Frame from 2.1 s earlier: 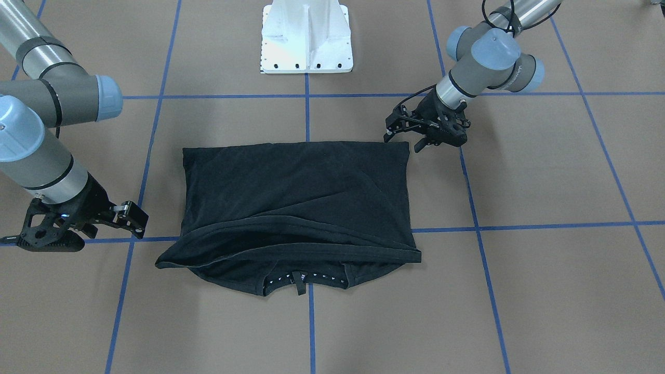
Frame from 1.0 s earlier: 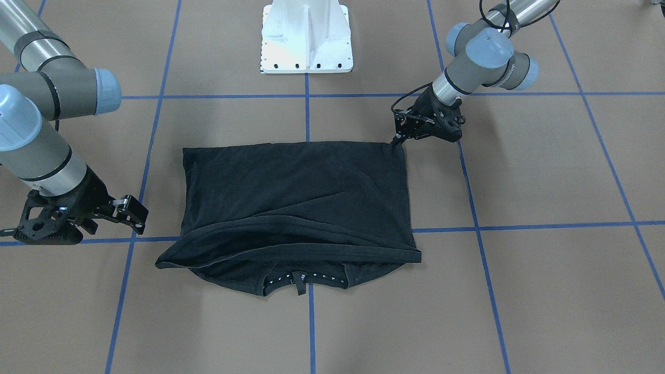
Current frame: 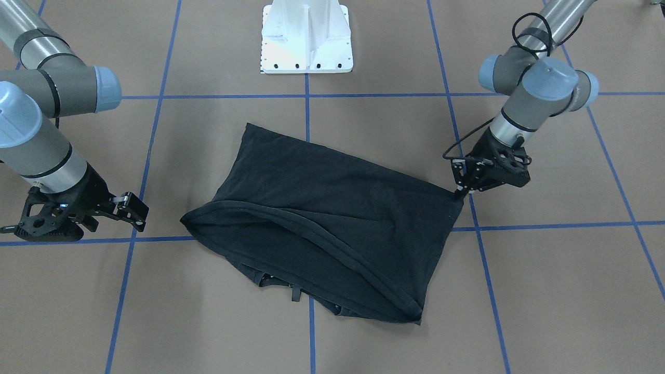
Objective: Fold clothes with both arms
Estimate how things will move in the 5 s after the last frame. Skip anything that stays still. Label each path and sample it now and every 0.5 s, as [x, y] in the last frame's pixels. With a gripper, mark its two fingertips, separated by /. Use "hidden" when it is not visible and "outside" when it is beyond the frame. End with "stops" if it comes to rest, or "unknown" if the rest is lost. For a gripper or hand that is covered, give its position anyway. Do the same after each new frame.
black shirt: [330, 229] [344, 243] [357, 258] [364, 265] stops
robot's left gripper: [457, 198]/[456, 198] [490, 282]/[488, 282] [489, 332]/[488, 331] [512, 350]/[487, 342] [539, 338]/[492, 318] [543, 327]/[497, 308] [545, 314]/[501, 298] [537, 308]/[494, 292] stops
robot's right gripper: [142, 228]/[98, 228] [142, 228]/[98, 228] [142, 228]/[99, 228] [145, 227]/[102, 228] [169, 224]/[127, 221] [220, 219]/[184, 213] [266, 229]/[235, 220] [276, 220]/[249, 211] [277, 216]/[254, 208] stops

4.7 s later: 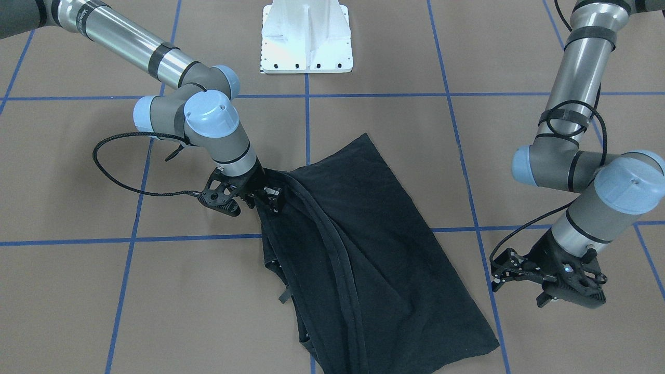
black shirt: [364, 265] [365, 264] [367, 263] [358, 248] [339, 219] [325, 198] stops
robot's right gripper: [277, 214]/[254, 206] [276, 212]/[262, 207] [272, 208]/[271, 207] [284, 173]/[283, 173] [279, 121]/[277, 121] [262, 113]/[261, 113] [258, 115]/[242, 113] [279, 95]/[248, 97] [298, 105]/[268, 109] [304, 120]/[275, 124] [305, 125]/[279, 129]

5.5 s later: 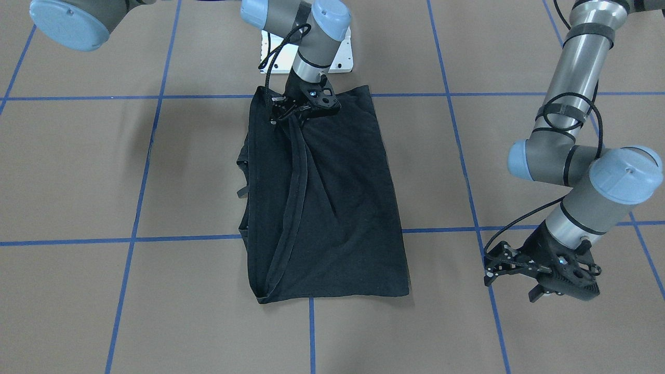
robot's right gripper: [299, 126]/[274, 129] [291, 123]/[274, 126] [282, 116]/[278, 117] [287, 112]/[278, 113] [292, 109]/[274, 112] [288, 112]/[274, 115] [282, 114]/[279, 115] [280, 114]/[280, 114] [251, 110]/[250, 110] [242, 105]/[241, 105] [254, 108]/[226, 107]

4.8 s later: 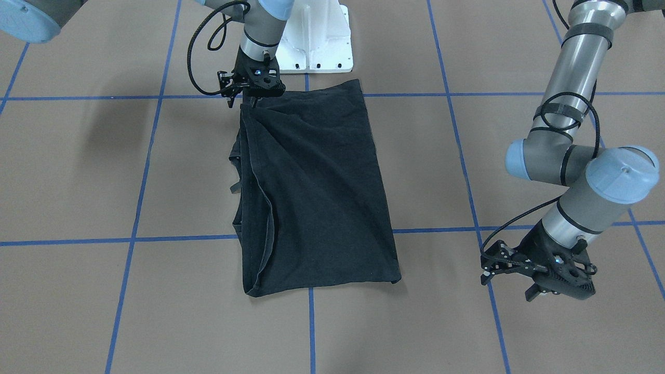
robot's left gripper: [524, 298]/[483, 282] [495, 271]/[457, 259] [438, 184]/[408, 172] [398, 120]/[372, 111] [374, 94]/[352, 91] [365, 90]/[347, 91] [363, 88]/[345, 88] [356, 88]/[344, 88] [351, 88]/[346, 88] stops
robot's right gripper: [250, 106]/[231, 106] [260, 110]/[222, 109] [253, 108]/[215, 108] [235, 102]/[199, 103] [225, 103]/[190, 106] [226, 102]/[191, 105] [226, 102]/[192, 105] [227, 102]/[192, 105] [226, 102]/[192, 105] [237, 108]/[204, 108] [258, 113]/[228, 112]

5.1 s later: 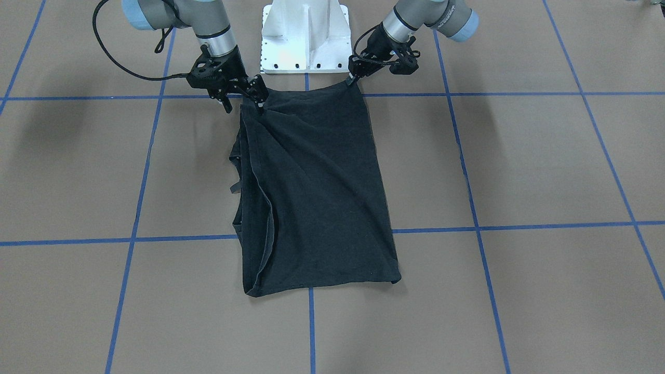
black shirt: [313, 191] [313, 191] [313, 191] [313, 191] [312, 189] [308, 170] [304, 151] [301, 144] [301, 157] [301, 169] [301, 181]
robot's left gripper: [348, 86]/[347, 86] [347, 85]/[347, 85] [347, 84]/[347, 84] [348, 84]/[347, 84] [347, 81]/[346, 81] [346, 74]/[345, 74] [352, 50]/[352, 50] [354, 40]/[353, 40] [345, 67]/[344, 67] [349, 111]/[348, 111] [357, 156]/[356, 156]
robot's right gripper: [260, 115]/[231, 113] [260, 119]/[233, 117] [259, 120]/[238, 119] [252, 120]/[250, 120] [253, 120]/[251, 120] [256, 112]/[254, 112] [252, 80]/[250, 80] [244, 68]/[243, 68] [244, 94]/[242, 94] [249, 123]/[248, 123] [247, 156]/[245, 156]

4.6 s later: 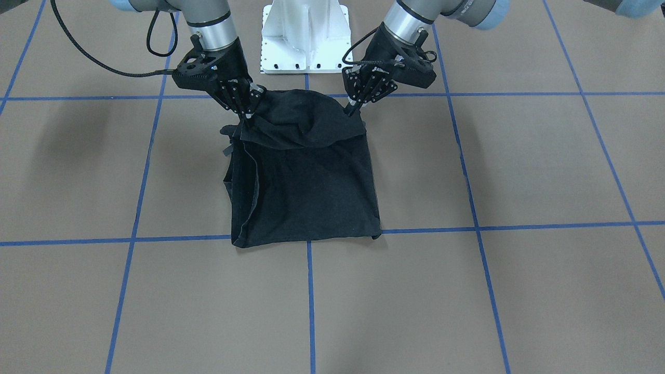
black shirt: [301, 170] [301, 182] [301, 194] [300, 200] [298, 205] [297, 209] stops
robot's left gripper: [349, 116]/[348, 116] [358, 160]/[357, 160] [366, 184]/[365, 185] [369, 192]/[368, 192] [385, 192]/[358, 191] [396, 191]/[360, 187] [400, 191]/[363, 186] [400, 190]/[364, 185] [405, 183]/[369, 177] stops
robot's right gripper: [249, 127]/[248, 127] [246, 159]/[244, 159] [251, 188]/[250, 188] [249, 218]/[247, 217] [250, 236]/[237, 233] [286, 203]/[248, 196] [302, 166]/[284, 164] [289, 177]/[289, 177] [291, 198]/[291, 198] [290, 243]/[290, 243] [274, 284]/[274, 284]

